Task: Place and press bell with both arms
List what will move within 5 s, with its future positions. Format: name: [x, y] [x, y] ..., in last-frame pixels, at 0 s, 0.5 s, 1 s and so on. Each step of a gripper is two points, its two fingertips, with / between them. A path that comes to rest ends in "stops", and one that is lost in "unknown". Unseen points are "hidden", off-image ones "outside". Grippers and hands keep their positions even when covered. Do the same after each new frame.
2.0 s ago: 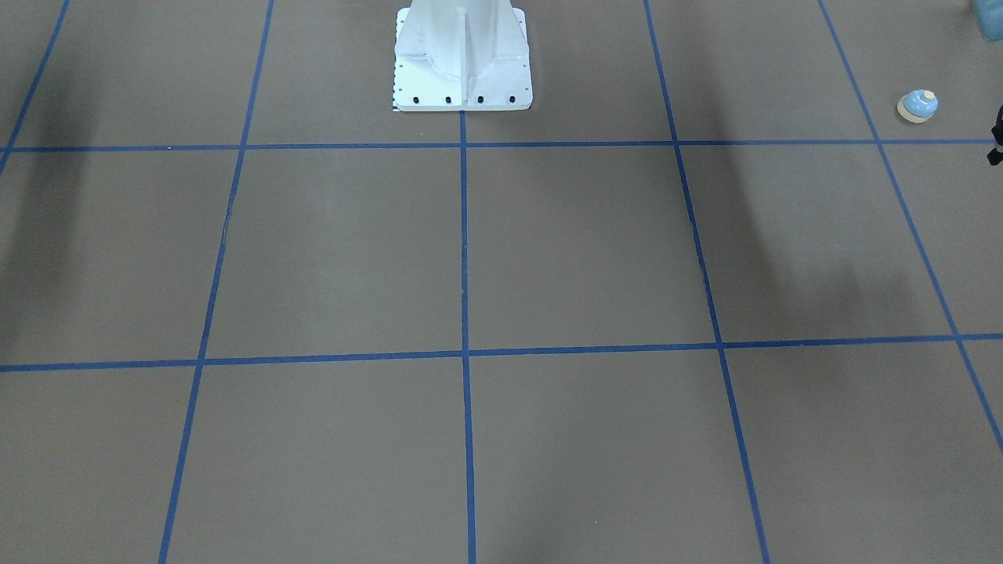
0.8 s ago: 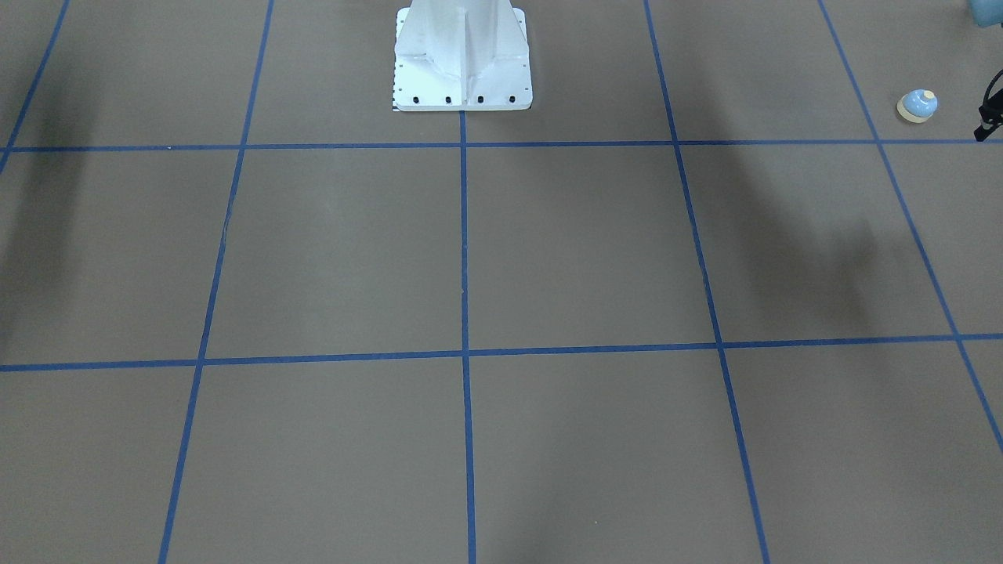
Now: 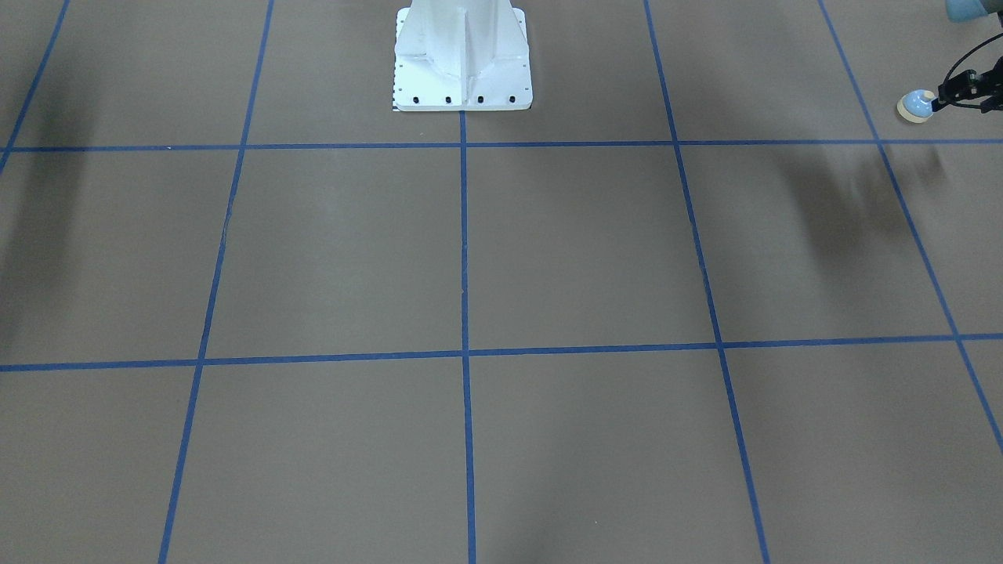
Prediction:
small blue bell: [917, 107] [917, 107] [917, 107] [917, 107] [917, 107] [917, 107] [917, 107] [917, 107] [908, 111] [890, 122] [871, 132]
robot's left gripper: [980, 109]/[935, 107] [963, 101]/[921, 98] [948, 99]/[906, 97] [949, 102]/[906, 100] [945, 108]/[903, 105] [941, 110]/[900, 107] [940, 110]/[899, 106] [936, 109]/[897, 105] [928, 110]/[898, 107] [918, 113]/[887, 108] [892, 129]/[860, 122]

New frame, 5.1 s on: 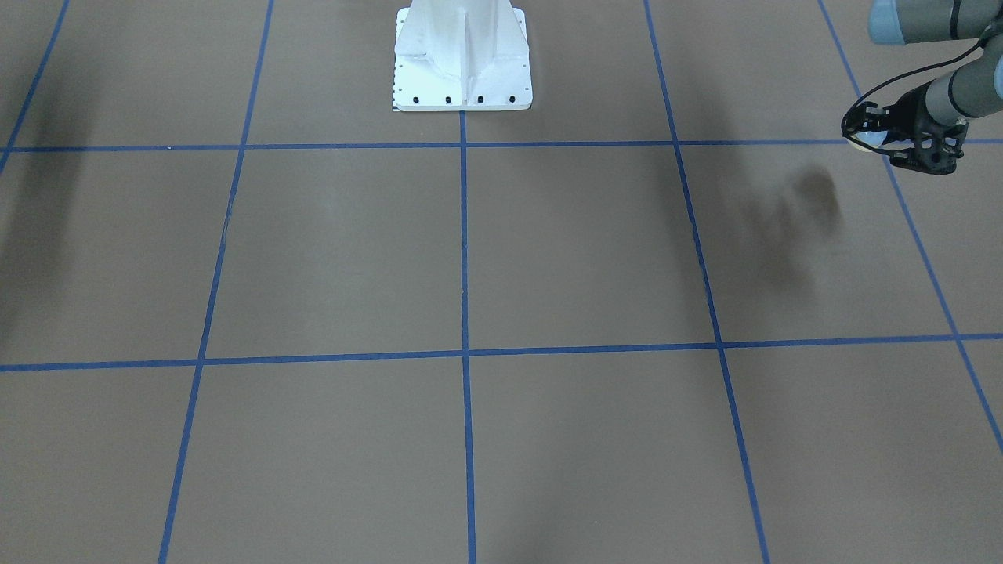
small blue bell: [867, 135] [768, 163] [669, 191] hidden hidden hidden hidden hidden hidden hidden hidden
robot's left gripper: [882, 138]/[849, 131] [822, 171]/[784, 163] [694, 191]/[653, 187] [569, 233]/[528, 231] [520, 257]/[481, 255] [500, 265]/[461, 265] [490, 275]/[451, 275] [488, 277]/[450, 277] [484, 277]/[446, 278] [486, 278]/[442, 278] [483, 280]/[428, 280]

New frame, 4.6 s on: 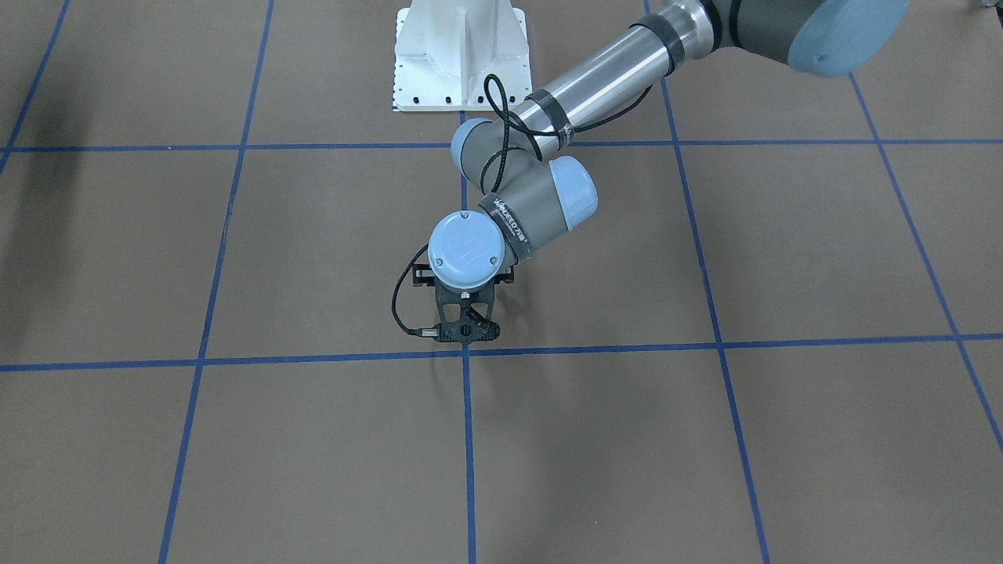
robot's left gripper: [488, 278]/[438, 279] [486, 280]/[429, 279] [574, 253]/[515, 251] [745, 223]/[688, 217] [895, 203]/[836, 192] [963, 173]/[905, 162] [971, 167]/[913, 157] stops
robot's right gripper: outside outside [28, 265]/outside [178, 268]/[114, 276] [334, 241]/[291, 246] [412, 247]/[412, 247] [458, 266]/[458, 266] [466, 273]/[466, 273] stops

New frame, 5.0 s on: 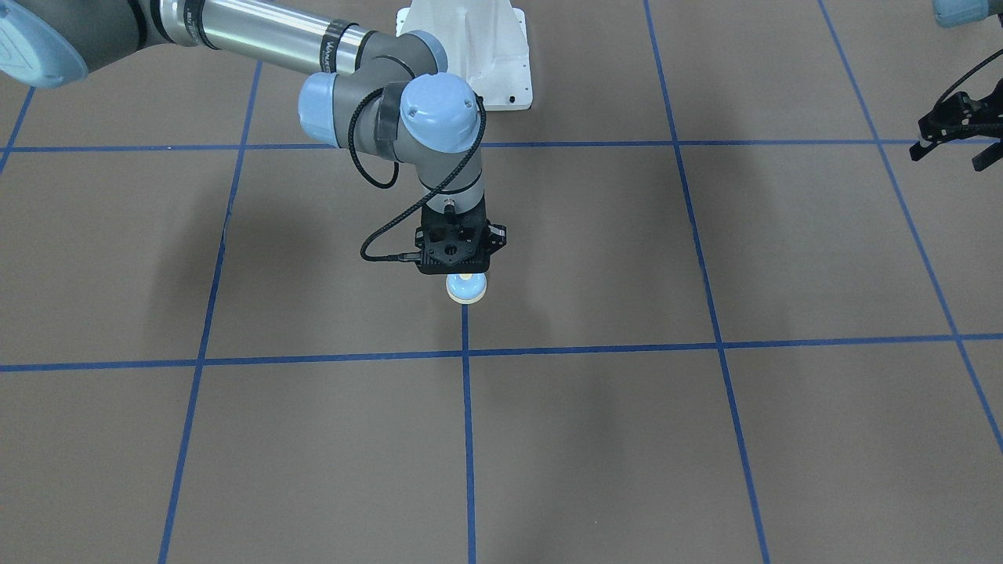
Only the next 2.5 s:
robot's left gripper: [972, 167]/[914, 157] [972, 167]/[914, 157] [973, 167]/[915, 157] [988, 163]/[930, 152] outside/[965, 150] outside/[986, 151]
robot's right gripper: [467, 273]/[467, 273] [378, 247]/[378, 247] [249, 247]/[209, 248] [25, 233]/outside outside outside

